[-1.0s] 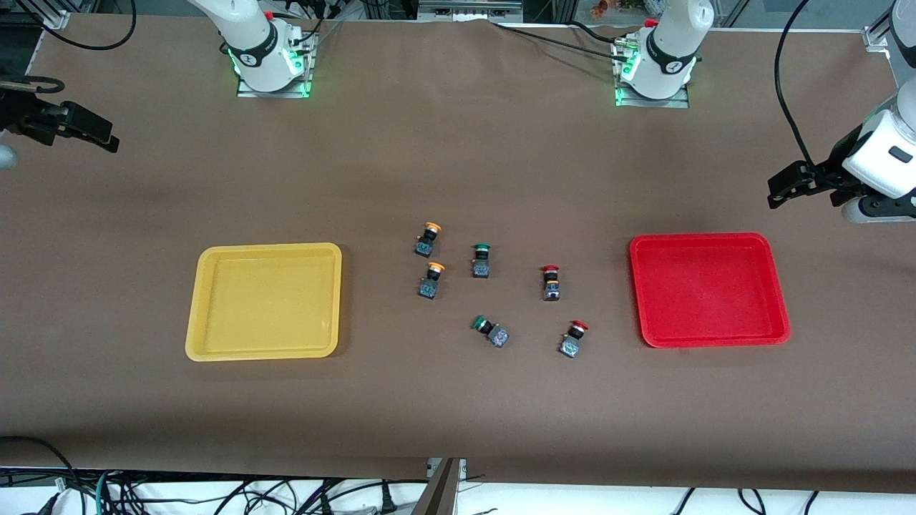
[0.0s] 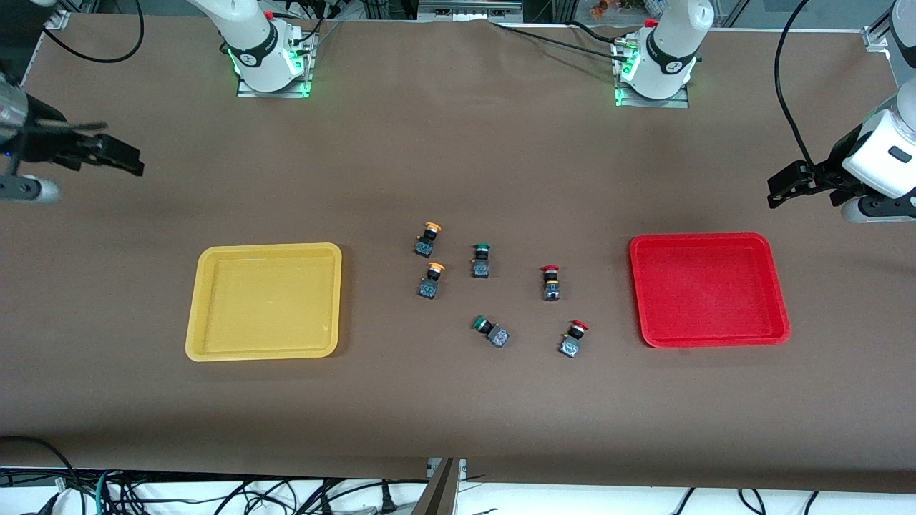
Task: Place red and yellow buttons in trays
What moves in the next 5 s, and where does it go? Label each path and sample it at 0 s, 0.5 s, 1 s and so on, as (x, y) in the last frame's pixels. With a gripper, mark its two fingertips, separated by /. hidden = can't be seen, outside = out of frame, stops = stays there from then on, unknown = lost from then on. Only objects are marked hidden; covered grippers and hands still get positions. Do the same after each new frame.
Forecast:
yellow-capped push button: (428, 239) (428, 239) (428, 239) hidden hidden hidden (289, 270) (257, 280) (237, 288) hidden (240, 288)
red-capped push button: (551, 282) (551, 282) (551, 282) hidden hidden hidden hidden hidden (674, 263) hidden hidden
robot's left gripper: (771, 203)/(829, 200) (768, 201)/(825, 199) (673, 229)/(720, 233) (572, 284)/(612, 289) (525, 292)/(562, 293) (529, 293)/(550, 294) (562, 285)/(578, 286) (666, 282)/(680, 290) (665, 270)/(680, 279) (647, 278)/(684, 301) (569, 317)/(606, 340)
robot's right gripper: (84, 167)/(140, 172) (173, 225)/(224, 231) (293, 243)/(335, 255) (396, 234)/(431, 248) (408, 235)/(441, 248) (416, 241)/(432, 247) (349, 257)/(368, 261) (226, 286)/(244, 290) (226, 287)/(246, 291) (275, 290)/(314, 300) (389, 283)/(422, 299)

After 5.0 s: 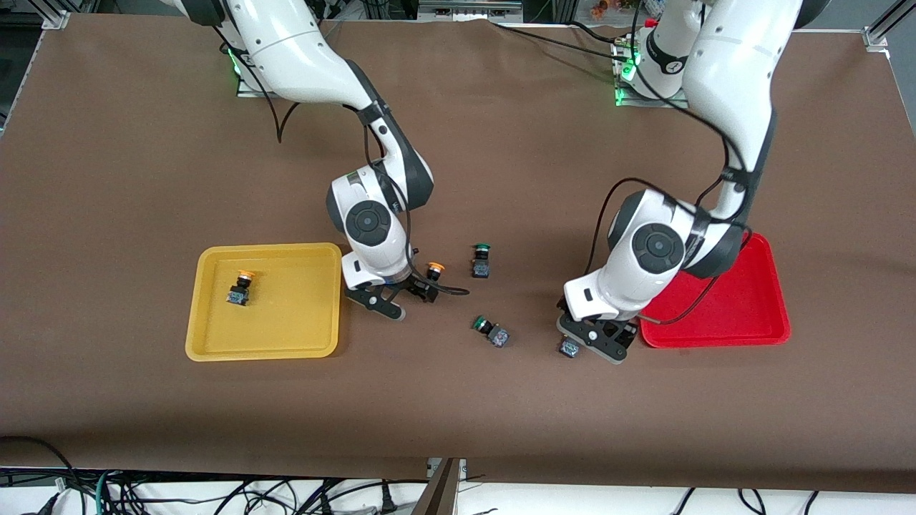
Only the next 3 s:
yellow-capped push button: (431, 279) (431, 279) (431, 279) (431, 279) (404, 280) (359, 280) (315, 281)
red-capped push button: (572, 339) hidden hidden hidden hidden hidden (696, 302)
robot's left gripper: (569, 317)/(606, 340) (558, 334)/(593, 355) (560, 337)/(583, 351) (595, 315)/(611, 325) (699, 298)/(715, 309) (692, 294)/(713, 313) (739, 267)/(783, 293)
robot's right gripper: (389, 283)/(422, 299) (402, 282)/(434, 297) (408, 280)/(440, 294) (416, 285)/(433, 291) (368, 294)/(384, 298) (281, 295)/(297, 296) (268, 295)/(296, 298)

